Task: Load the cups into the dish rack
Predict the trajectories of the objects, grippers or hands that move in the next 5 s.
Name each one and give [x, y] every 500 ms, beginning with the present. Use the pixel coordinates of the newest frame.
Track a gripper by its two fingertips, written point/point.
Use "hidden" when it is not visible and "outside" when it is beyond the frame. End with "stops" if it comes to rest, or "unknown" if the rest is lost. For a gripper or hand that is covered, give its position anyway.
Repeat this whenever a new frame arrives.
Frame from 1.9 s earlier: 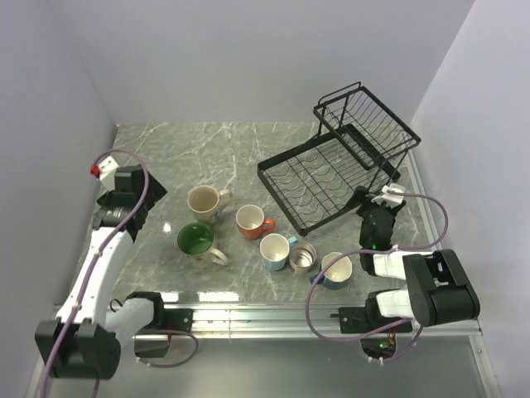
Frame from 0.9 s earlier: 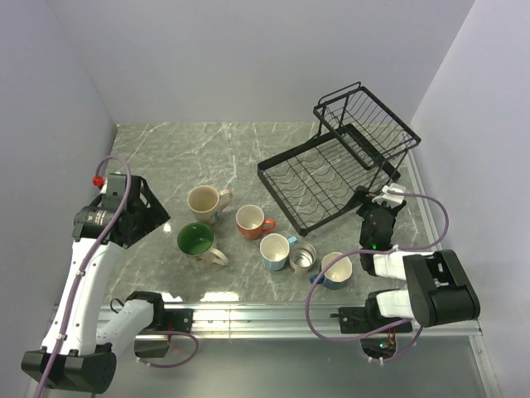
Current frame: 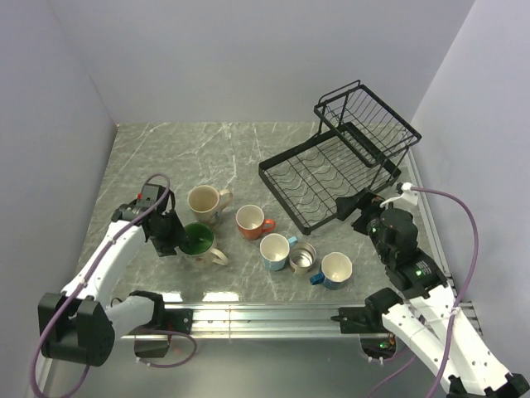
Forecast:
floral mug with green interior: [199, 244] [197, 243] [194, 215] [205, 180] [211, 170] [211, 165] [229, 152] [305, 87] [355, 71] [357, 92] [356, 95]
robot's left gripper: [175, 253]/[188, 246] [183, 252]/[185, 251] [174, 223]/[176, 222] [192, 184]/[193, 183] [200, 177]/[201, 177] [196, 170]/[198, 170] [182, 171]/[200, 166] [179, 177]/[198, 171] [178, 187]/[196, 181] [168, 194]/[187, 187] [165, 198]/[183, 189]
robot's right gripper: [338, 199]/[361, 210] [321, 209]/[340, 216] [284, 213]/[293, 225] [244, 196]/[245, 212] [226, 186]/[224, 198] [221, 188]/[220, 191] [232, 177]/[232, 180] [302, 109]/[303, 112] [363, 78]/[367, 80] [353, 110]/[357, 112] [355, 112]/[365, 117]

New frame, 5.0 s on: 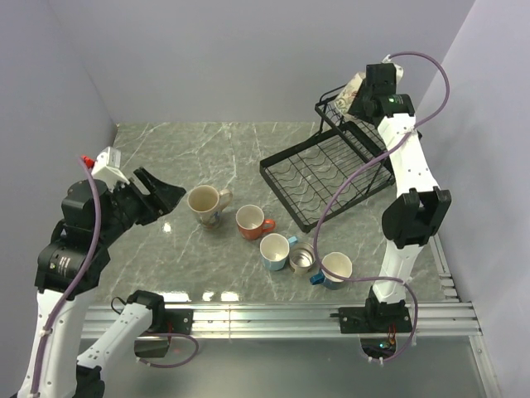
tall beige patterned mug: [207, 206] [207, 206] [207, 206] [207, 206] [207, 206] [207, 206] [210, 205] [221, 181] [235, 163] [218, 165] [215, 173]
robot's left gripper: [165, 198]/[184, 189] [171, 195]/[190, 187] [174, 197]/[192, 189] [196, 206]/[213, 200] [180, 208]/[202, 200] [188, 210]/[199, 206] [193, 208]/[195, 207] [201, 178]/[202, 178] [219, 161]/[220, 160] [197, 156]/[198, 156] [195, 164]/[196, 165]
robot's right gripper: [355, 112]/[367, 117] [351, 117]/[367, 124] [362, 114]/[383, 124] [341, 133]/[365, 141] [347, 179]/[371, 187] [357, 189]/[380, 197] [345, 193]/[367, 199] [299, 177]/[310, 177] [273, 150]/[274, 157] [260, 170]/[260, 190] [239, 173]/[241, 189]

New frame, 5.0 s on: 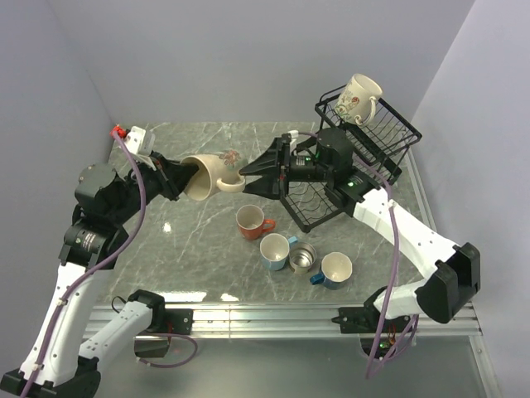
tall beige patterned mug: [214, 173] [208, 169] [206, 159] [224, 152] [281, 144] [349, 119] [399, 106] [399, 108] [394, 111] [394, 123] [395, 127]
robot's left gripper: [195, 164]/[196, 165] [190, 161]/[191, 162] [181, 152]/[188, 155] [177, 159]/[201, 165] [166, 161]/[193, 165] [161, 172]/[188, 175] [159, 178]/[186, 181] [159, 188]/[185, 192] [159, 198]/[185, 201] [156, 202]/[182, 206] [153, 206]/[180, 211]
robot's right gripper: [239, 173]/[241, 189] [222, 177]/[224, 184] [217, 162]/[216, 168] [216, 149]/[215, 153] [261, 134]/[261, 137] [330, 106]/[330, 108] [372, 97]/[373, 99] [375, 102]/[375, 103] [370, 103]/[370, 104] [374, 116]/[374, 117] [374, 116]/[375, 124]

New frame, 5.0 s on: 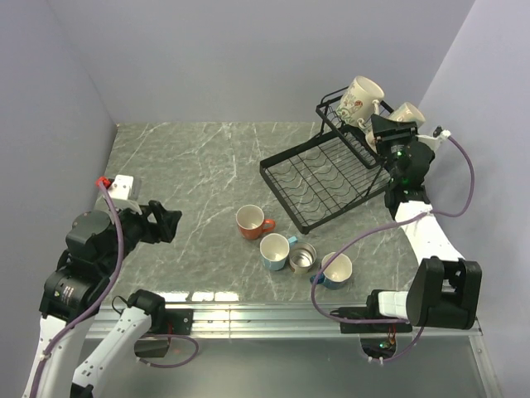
orange mug: [253, 222] [253, 222] [253, 222] [253, 222] [253, 222] [251, 216] [241, 186] [239, 186] [232, 184] [228, 186] [226, 183]
robot's left gripper: [153, 207]/[180, 211] [150, 205]/[177, 209] [152, 202]/[180, 206] [187, 210]/[214, 210] [224, 209]/[248, 207] [240, 216]/[240, 216] [227, 189]/[227, 189] [226, 181]/[226, 181] [216, 178]/[217, 179] [211, 180]/[211, 181] [205, 178]/[211, 181]
robot's right gripper: [374, 116]/[376, 125] [375, 135]/[379, 148] [375, 155]/[381, 167] [364, 179]/[371, 189] [331, 207]/[343, 214] [333, 213]/[346, 220] [301, 194]/[310, 200] [252, 183]/[252, 196] [242, 189]/[240, 204] [236, 196]/[235, 200] [232, 197]/[232, 199]

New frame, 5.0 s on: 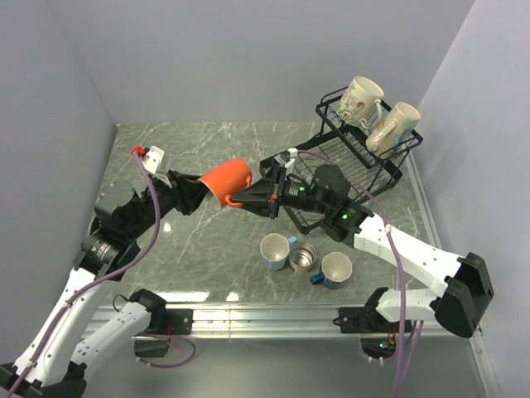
orange mug: [226, 182] [250, 177] [283, 156] [293, 163] [293, 163] [289, 162] stops
light blue mug: [276, 251] [276, 251] [276, 251] [276, 251] [276, 251] [276, 251] [276, 251] [276, 251] [276, 251] [275, 249] [263, 235]
robot's left gripper: [204, 177]/[211, 181] [195, 175]/[211, 180] [183, 187]/[211, 188] [157, 193]/[187, 190] [145, 203]/[176, 197] [139, 210]/[169, 201] [140, 212]/[170, 204] [180, 215]/[207, 210] [240, 240]/[263, 242] [261, 246]/[264, 247] [250, 237]/[252, 237]
robot's right gripper: [232, 197]/[232, 199] [249, 193]/[251, 195] [285, 173]/[288, 174] [289, 177]/[292, 177] [287, 172]/[290, 172] [277, 174]/[286, 175] [271, 177]/[287, 178] [282, 165]/[300, 165] [319, 205]/[336, 208] [329, 213]/[346, 216] [310, 210]/[325, 211]

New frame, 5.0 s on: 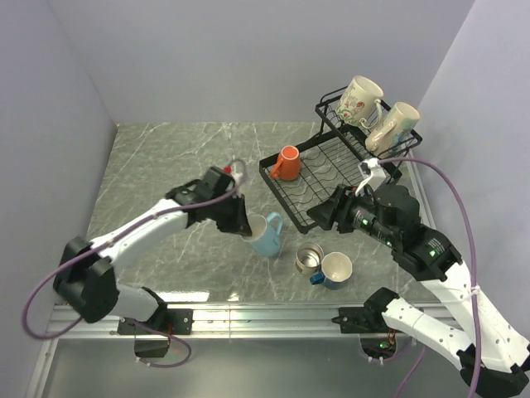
light blue mug: [262, 234] [273, 224] [282, 215] [292, 207] [304, 188] [306, 186] [306, 193] [301, 190] stops
robot's left gripper: [250, 234]/[251, 234] [268, 227]/[268, 227] [277, 218]/[277, 218] [252, 216]/[262, 206] [220, 237]/[237, 230] [207, 248]/[225, 241] [201, 252]/[220, 245] [200, 252]/[219, 246] [201, 252]/[220, 246] [204, 251]/[222, 245] [218, 232]/[236, 227]
robot's right gripper: [307, 210]/[322, 210] [277, 205]/[287, 201] [282, 195]/[283, 194] [296, 186]/[299, 186] [304, 170]/[308, 171] [308, 174]/[311, 174] [304, 182]/[308, 182] [300, 178]/[303, 179] [292, 177]/[306, 180] [294, 169]/[311, 172] [308, 163]/[327, 168]

